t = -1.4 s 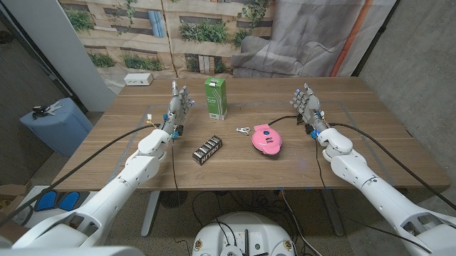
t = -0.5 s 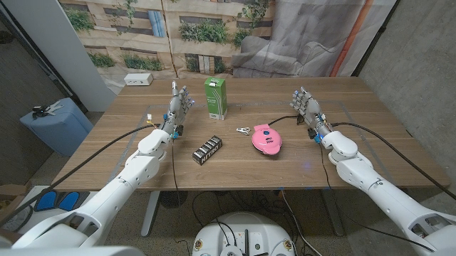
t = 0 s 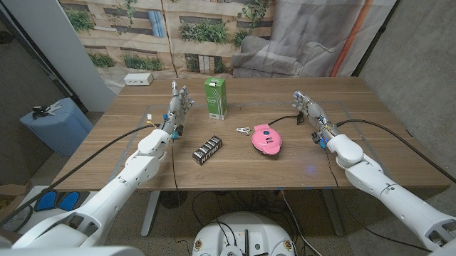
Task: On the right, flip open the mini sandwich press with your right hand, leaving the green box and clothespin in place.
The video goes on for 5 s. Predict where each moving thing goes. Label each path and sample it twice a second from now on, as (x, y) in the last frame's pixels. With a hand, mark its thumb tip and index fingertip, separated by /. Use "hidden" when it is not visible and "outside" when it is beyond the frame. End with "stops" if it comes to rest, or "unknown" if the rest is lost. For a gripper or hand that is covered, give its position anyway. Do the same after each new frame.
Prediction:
right robot hand: (297, 92)/(295, 95) (295, 100)/(295, 97) (292, 108)/(295, 99) (289, 118)/(294, 101) (285, 128)/(291, 105) (283, 138)/(287, 110) (280, 146)/(284, 115) (277, 155)/(281, 120) (275, 161)/(277, 126) (273, 163)/(274, 128) (272, 163)/(271, 129)

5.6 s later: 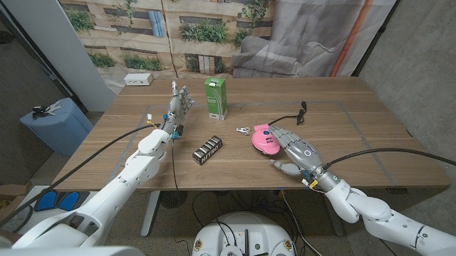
right robot hand: (270, 161)/(269, 128) (271, 158)/(269, 127) (273, 155)/(269, 124) (273, 153)/(270, 121) (272, 151)/(271, 119) (272, 148)/(273, 115) (272, 143)/(274, 110) (271, 139)/(274, 106) (270, 134)/(274, 101) (269, 130)/(274, 97) (269, 125)/(273, 92)

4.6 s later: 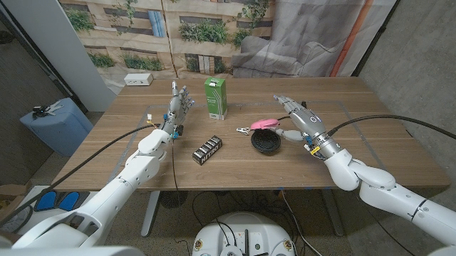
pink mini sandwich press: (265, 136) (265, 134) (264, 133) (264, 131) (264, 129) (264, 128) stops
right robot hand: (269, 129)/(274, 96) (269, 124)/(273, 91) (268, 119)/(272, 87) (266, 114)/(270, 83) (264, 111)/(268, 81) (262, 109)/(266, 79) (261, 107)/(264, 78) (259, 107)/(262, 78) (258, 106)/(260, 78) (260, 104)/(263, 77) (265, 100)/(269, 77)

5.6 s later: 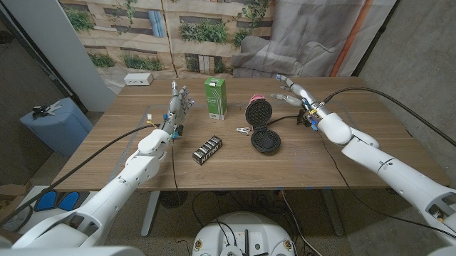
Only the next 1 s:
right robot hand: (271, 95)/(276, 76) (281, 86)/(287, 77) (291, 81)/(295, 77)

